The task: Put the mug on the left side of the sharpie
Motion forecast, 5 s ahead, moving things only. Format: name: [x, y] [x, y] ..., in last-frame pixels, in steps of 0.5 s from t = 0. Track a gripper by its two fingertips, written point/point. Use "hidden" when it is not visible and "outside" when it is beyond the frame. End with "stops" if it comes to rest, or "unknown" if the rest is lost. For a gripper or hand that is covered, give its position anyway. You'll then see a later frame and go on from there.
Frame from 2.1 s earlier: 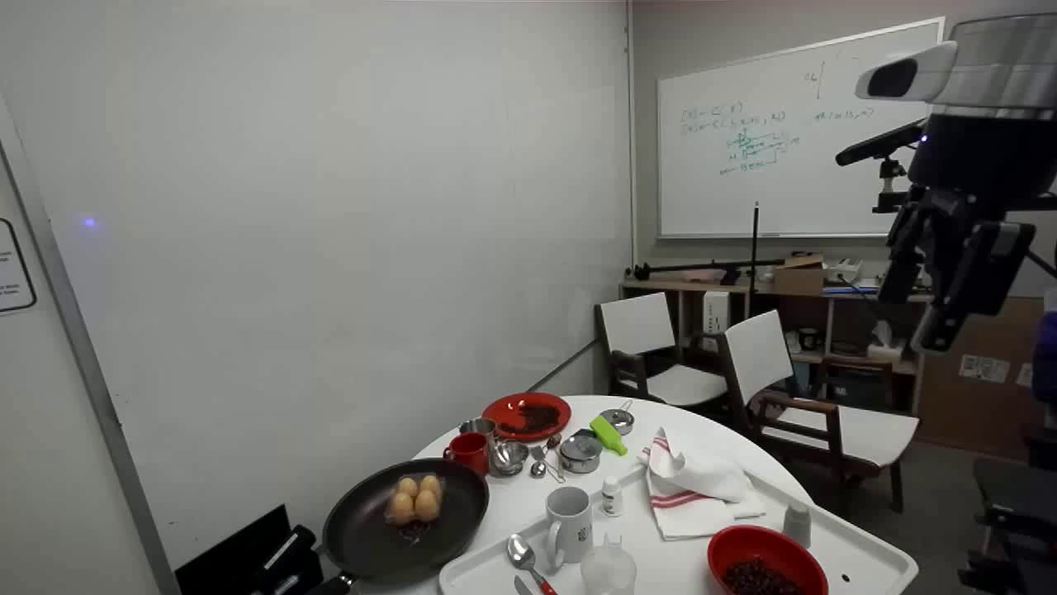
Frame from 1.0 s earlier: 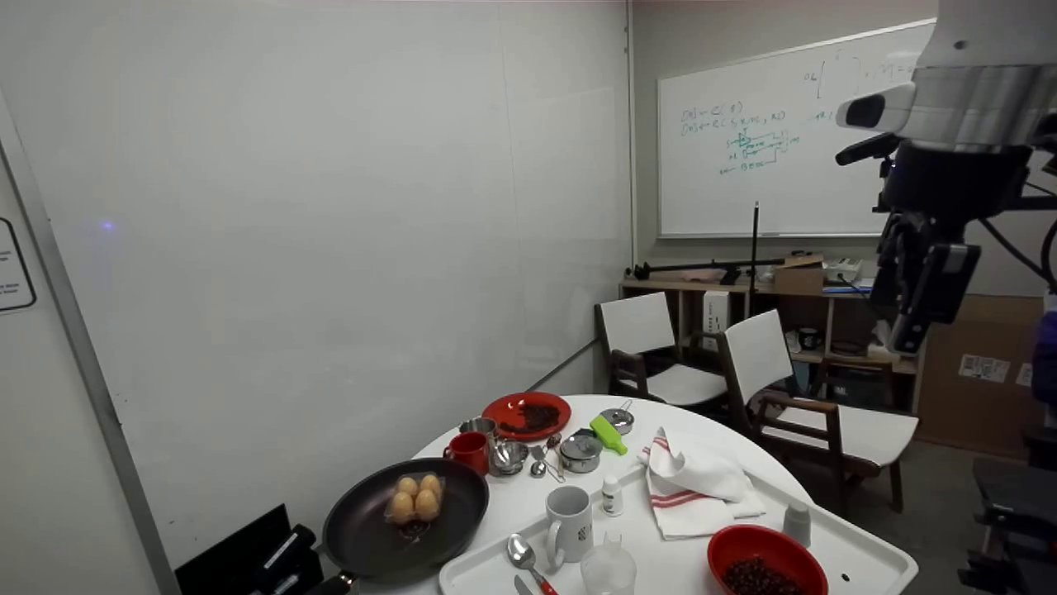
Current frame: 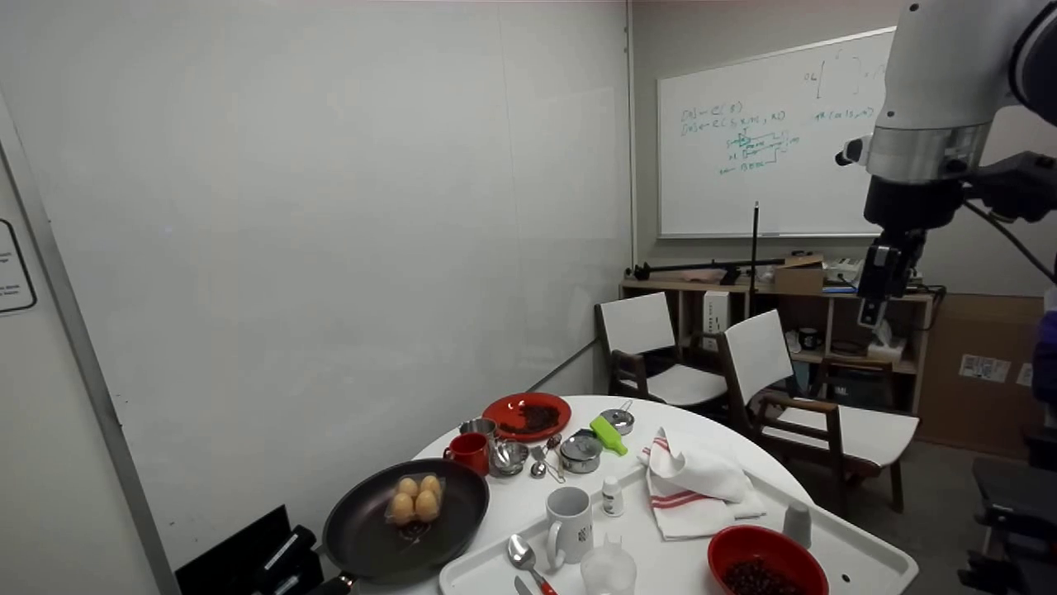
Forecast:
gripper: [888, 296]/[865, 325] [935, 254]/[894, 270] [910, 254]/[876, 273] [833, 301]/[816, 338] [805, 313]/[787, 351] [795, 326]/[766, 365] [815, 361]/[781, 398] [848, 383]/[812, 416] [810, 393]/[793, 424] [804, 392]/[793, 424] [790, 429]/[777, 462]

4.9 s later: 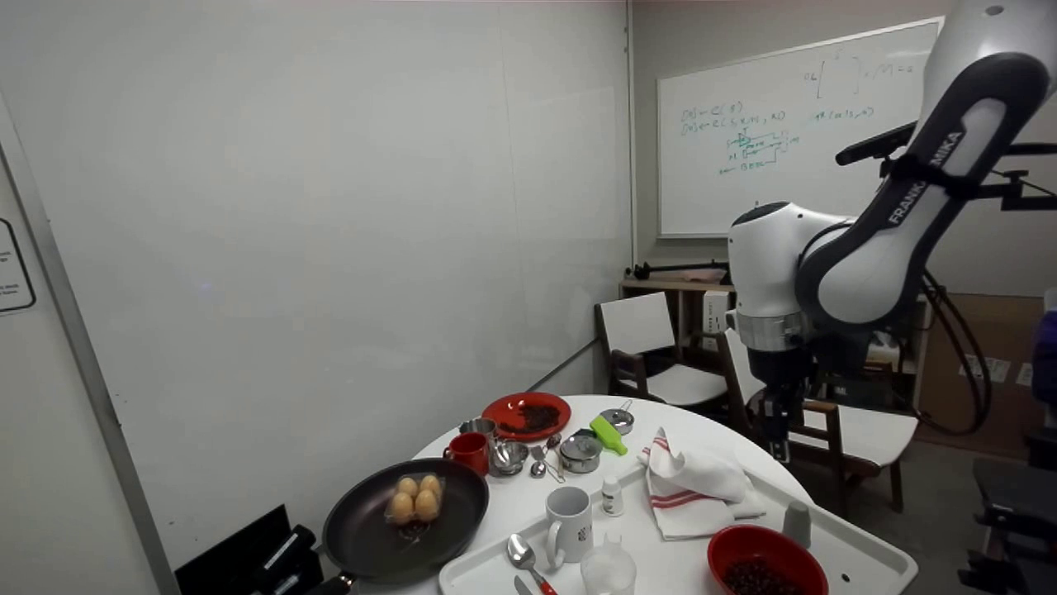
small grey cup: [798, 524] [798, 524] [798, 524] [798, 524] [798, 524] [798, 524] [797, 524] [795, 521] [745, 493] [711, 463] [689, 462]
gripper: [794, 425]/[780, 459] [788, 437]/[772, 469] [816, 446]/[797, 478] [829, 476]/[810, 509] [839, 490]/[817, 525] [824, 487]/[799, 520] [811, 500]/[796, 518] [799, 500]/[789, 511] [754, 475]/[744, 485] [722, 444]/[713, 453] [698, 435]/[692, 445]

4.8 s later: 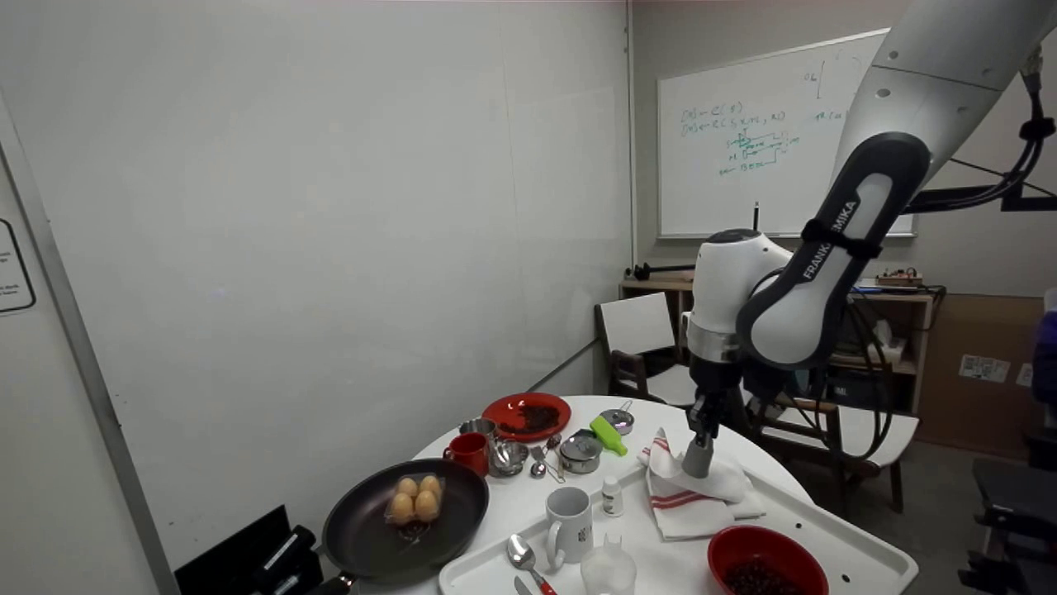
small grey cup: [697, 456] [677, 472] [682, 509] [688, 548] [695, 583] hidden hidden hidden hidden hidden hidden
gripper: [708, 436]/[700, 446] [685, 443]/[681, 455] [684, 479]/[687, 495] [686, 512]/[691, 531] [691, 553]/[697, 572] [700, 578]/outside outside [699, 579]/outside [681, 527]/[683, 577] [658, 441]/[643, 474] [640, 419]/[619, 449]

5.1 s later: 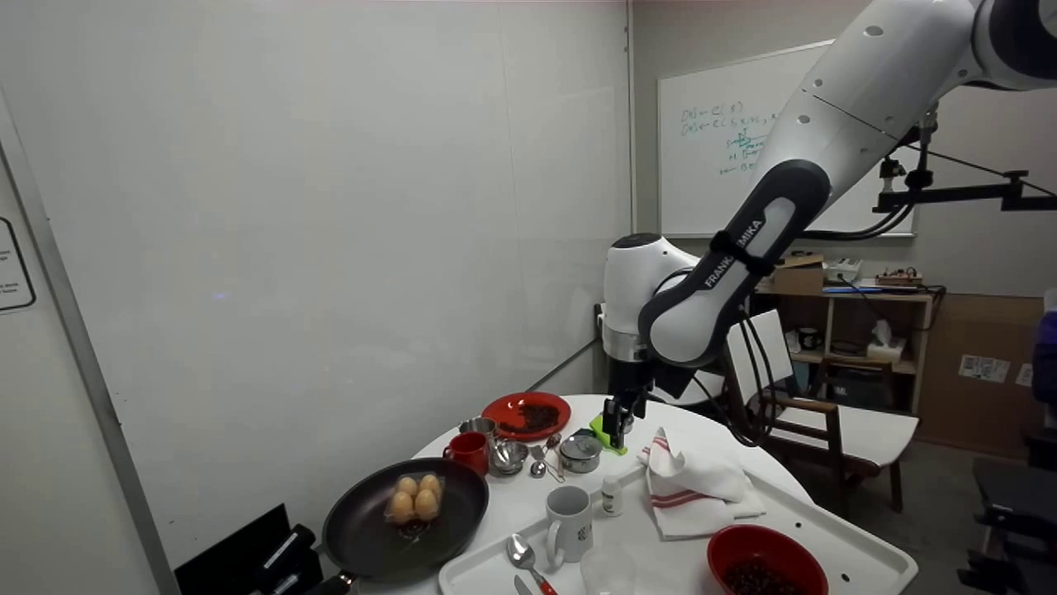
small white bottle: [611, 496] [611, 496] [611, 496] [611, 496] [611, 496] [611, 496] [611, 496] [611, 494] [600, 480] [584, 460] [573, 459]
gripper: [638, 418]/[617, 448] [638, 418]/[617, 448] [659, 423]/[637, 454] [646, 428]/[623, 458] [639, 434]/[615, 463] [639, 455]/[614, 483] [633, 469]/[608, 496] [620, 478]/[610, 489] [609, 468]/[599, 478] [589, 441]/[580, 451] [578, 440]/[573, 451]

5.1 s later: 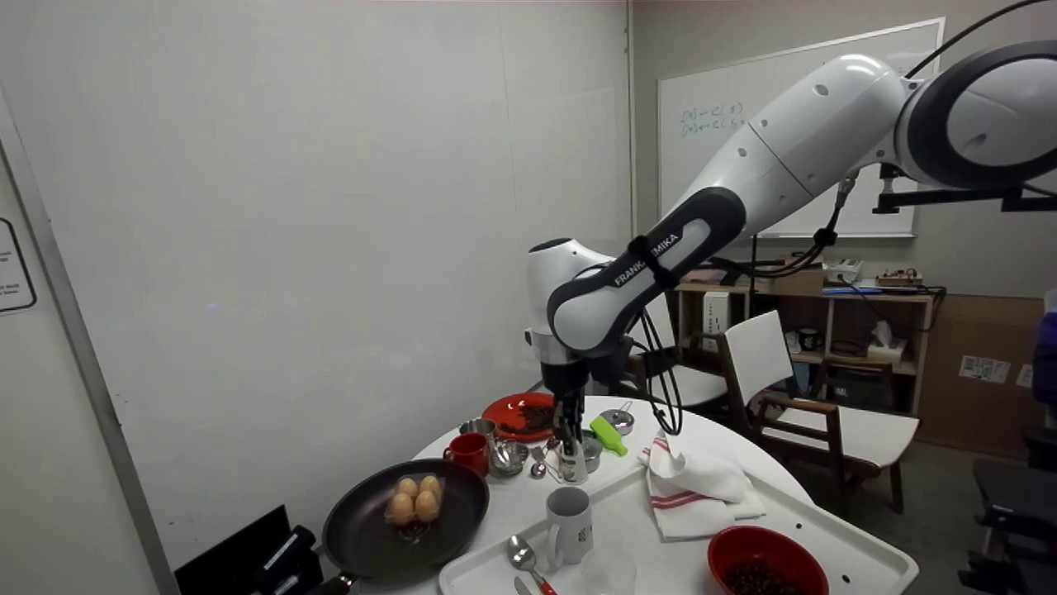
small white bottle: [571, 461] [577, 488] [590, 514] [630, 524] [655, 547] [642, 536] [639, 545] [648, 564] [661, 581] hidden hidden
gripper: [577, 441]/[571, 453] [577, 464]/[578, 480] [584, 489]/[592, 505] [621, 499]/[631, 513] [649, 525]/[662, 536] [632, 512]/[642, 526] [632, 522]/[639, 540] [639, 538]/[648, 556] [649, 548]/[660, 567] [647, 560]/[657, 579] [625, 574]/[633, 593]

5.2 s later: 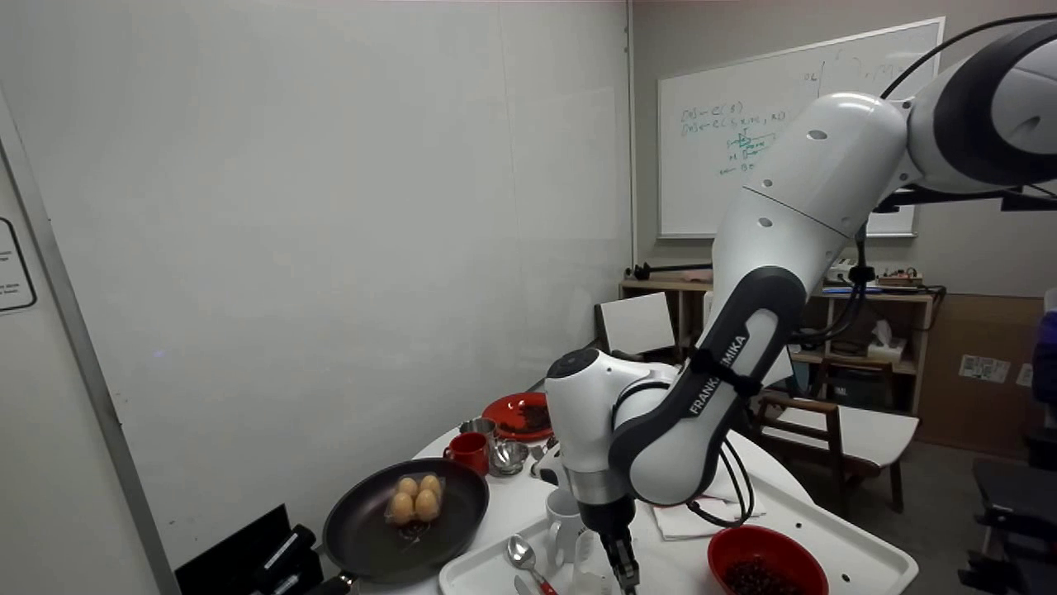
clear plastic mug: [604, 574] [617, 574] [620, 573] [622, 569] [627, 556] [634, 547] [642, 538] stops
gripper: [621, 575]/[628, 593] [625, 581]/outside [621, 571]/outside [607, 535]/[624, 583] [605, 489]/[616, 530] [607, 474]/[615, 513] [624, 441]/[620, 477] [652, 437]/[638, 469] [679, 461]/[649, 486] [677, 481]/[645, 502] [676, 497]/[645, 519]

